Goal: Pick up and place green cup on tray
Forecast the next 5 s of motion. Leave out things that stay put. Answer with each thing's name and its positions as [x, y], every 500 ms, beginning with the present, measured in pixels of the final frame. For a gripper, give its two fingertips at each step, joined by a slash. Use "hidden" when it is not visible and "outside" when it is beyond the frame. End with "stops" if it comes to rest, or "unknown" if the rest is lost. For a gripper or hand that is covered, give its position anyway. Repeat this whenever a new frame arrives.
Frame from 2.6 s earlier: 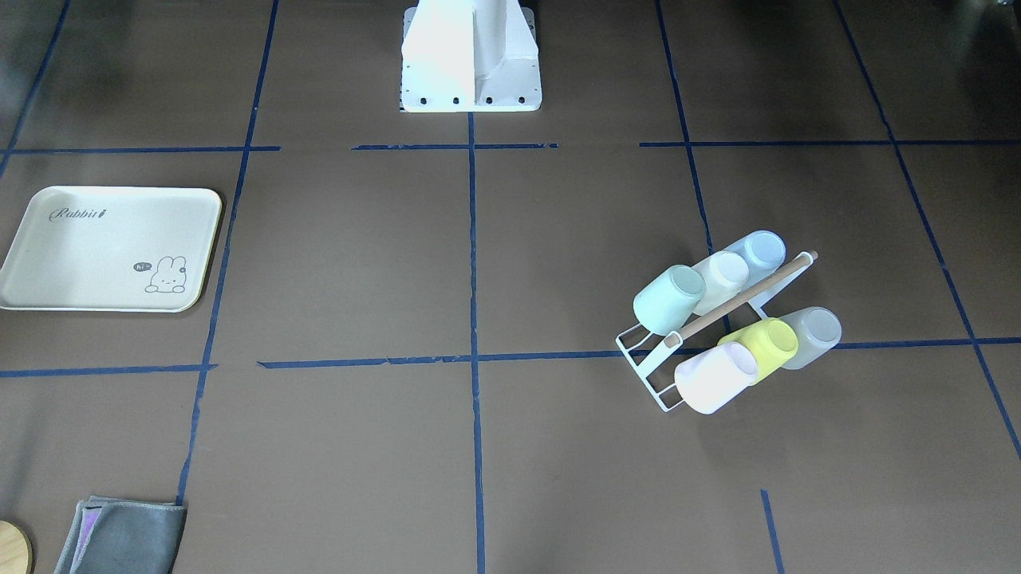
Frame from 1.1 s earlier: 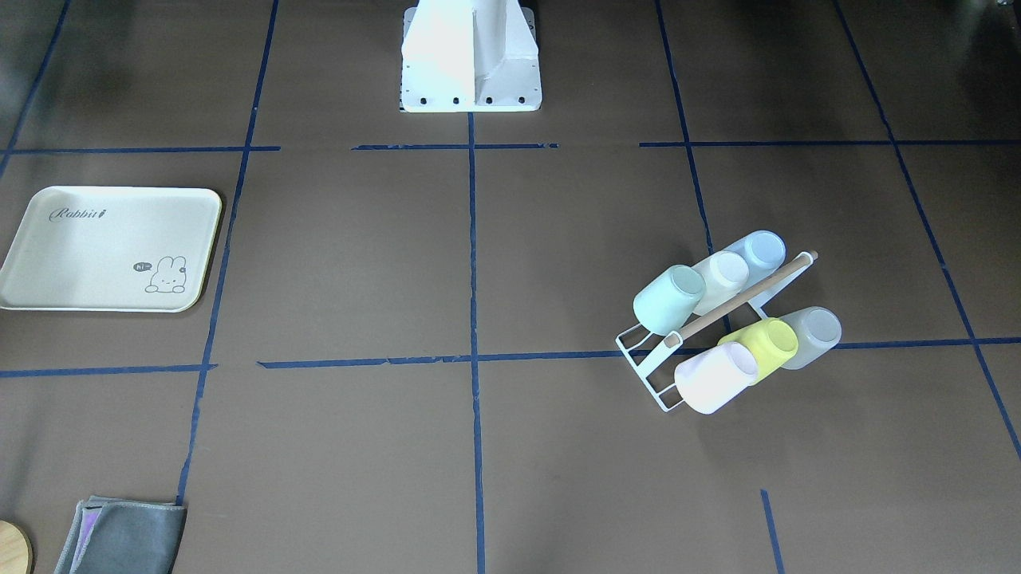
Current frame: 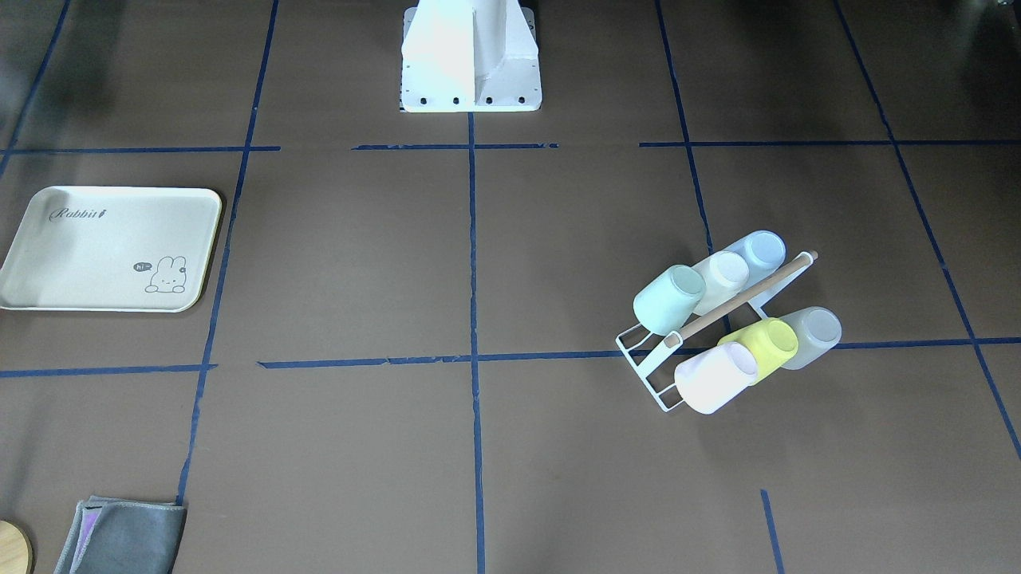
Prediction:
white rabbit tray: [110, 249] [110, 249] [110, 249] [110, 249] [110, 249] [113, 247] [116, 245] [136, 243] [239, 240] [342, 237] [399, 237]
robot's right gripper: outside [19, 235]/outside [37, 241]/outside [37, 244]/outside [37, 245]/[3, 248] [41, 244]/[10, 248] [30, 247]/[26, 247] [40, 245]/[37, 246] [103, 245]/[100, 246] [239, 241]/[237, 242] [347, 237]/[344, 238]

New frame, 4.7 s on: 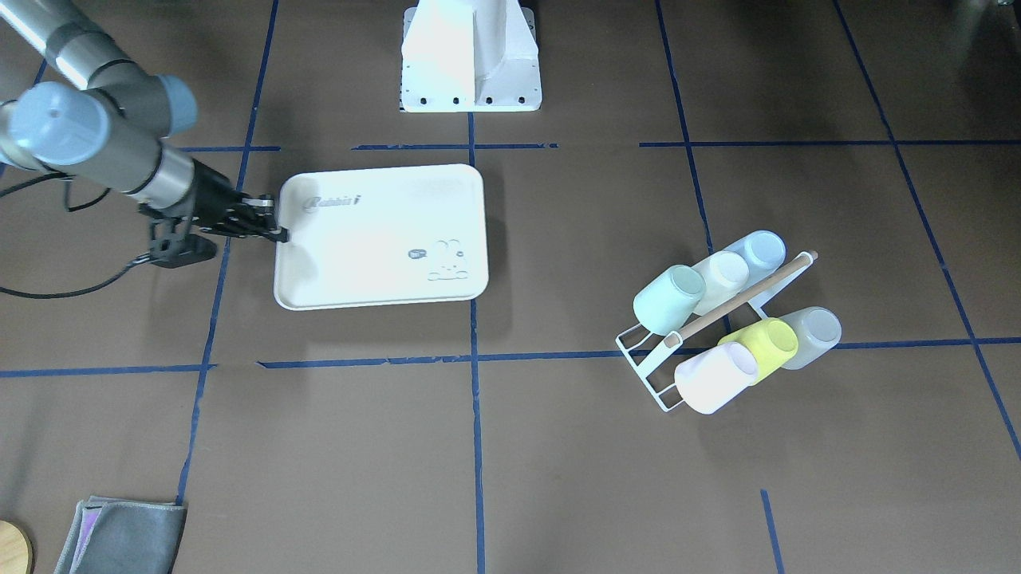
white rabbit tray: [381, 236] [410, 237] [439, 238] [469, 239] stops
robot's left gripper: outside outside outside outside outside outside/[1014, 170] [950, 201]/[884, 172] [802, 222]/[741, 182] [697, 236]/[649, 196] [658, 251]/[626, 213] [632, 277]/[629, 238]
robot's right gripper: [289, 239]/[286, 239] [365, 238]/[363, 238] [383, 235]/[380, 235] [385, 235]/[382, 236] [392, 231]/[362, 235] [338, 224]/[284, 227] [247, 232]/[192, 235] [205, 231]/[149, 233] [150, 226]/[92, 228] [59, 211]/outside [19, 200]/outside

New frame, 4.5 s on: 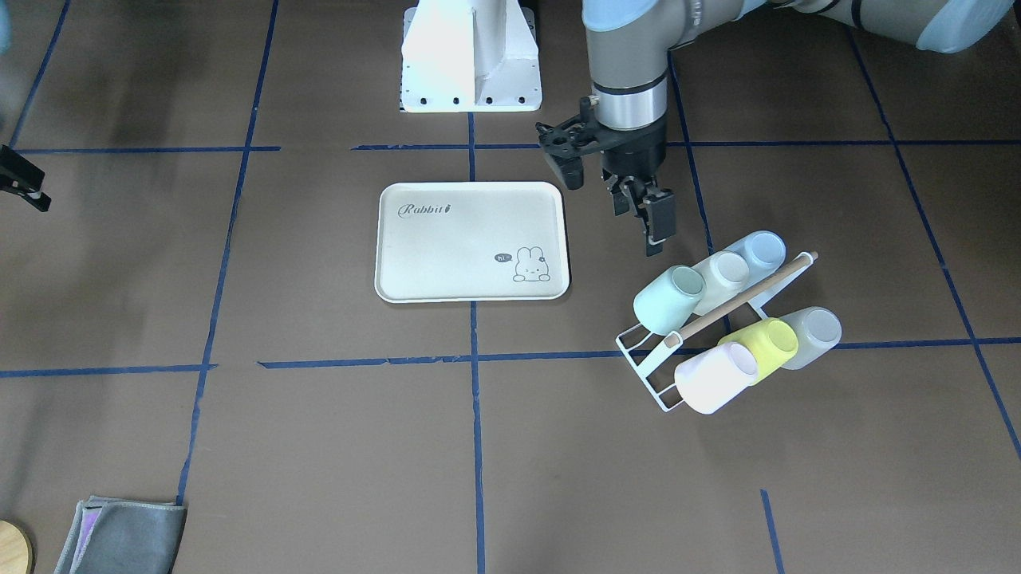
robot's left gripper: [654, 253]/[624, 215] [630, 277]/[630, 238] [634, 289]/[645, 247] [640, 303]/[650, 261] [636, 306]/[649, 267] [638, 309]/[651, 270] [639, 311]/[653, 272] [645, 317]/[658, 278] [653, 325]/[666, 286] [660, 328]/[672, 290] [663, 329]/[674, 292]
robot's right gripper: [51, 209]/outside [18, 200]/outside [14, 195]/outside [14, 193]/outside [13, 190]/outside [12, 188]/outside [14, 187]/outside [3, 186]/outside stops

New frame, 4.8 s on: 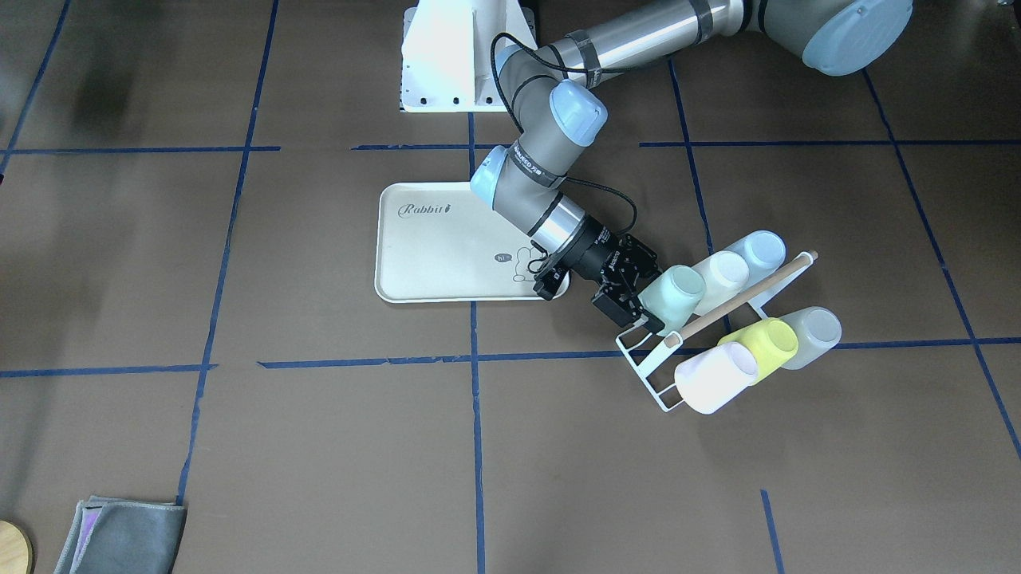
mint green cup: [670, 298] [681, 290] [691, 281] [669, 267] [635, 251] [601, 235] [528, 238] [481, 235] [470, 222] stops
robot's left gripper: [661, 329]/[672, 290] [667, 328]/[676, 296] [679, 315]/[687, 286] [690, 288]/[698, 259] [678, 255]/[681, 232] [602, 251]/[583, 235] [525, 259]/[495, 241] [480, 254]/[450, 230] [475, 239]/[447, 213] stops

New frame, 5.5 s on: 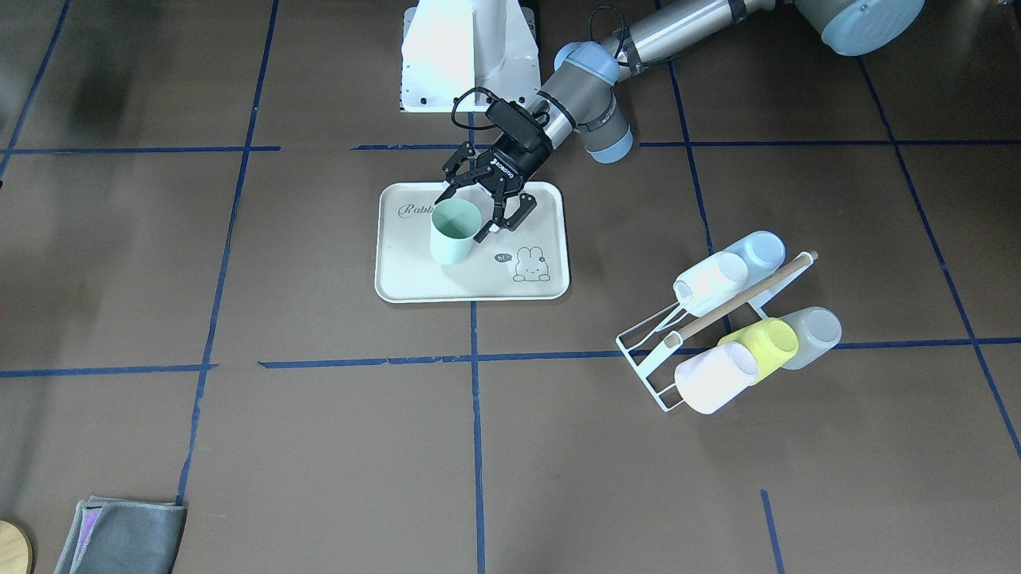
mint green cup: [455, 231] [436, 259] [436, 253] stops
robot's left gripper: [473, 241]/[438, 210] [473, 240]/[436, 207] [471, 242]/[430, 206] [472, 236]/[425, 204] [535, 283]/[477, 253] [701, 313]/[633, 291] [875, 278]/[806, 263] outside/[988, 248] outside outside outside
robot's right gripper: [1, 192]/outside [1, 192]/outside outside outside outside outside outside outside outside outside outside

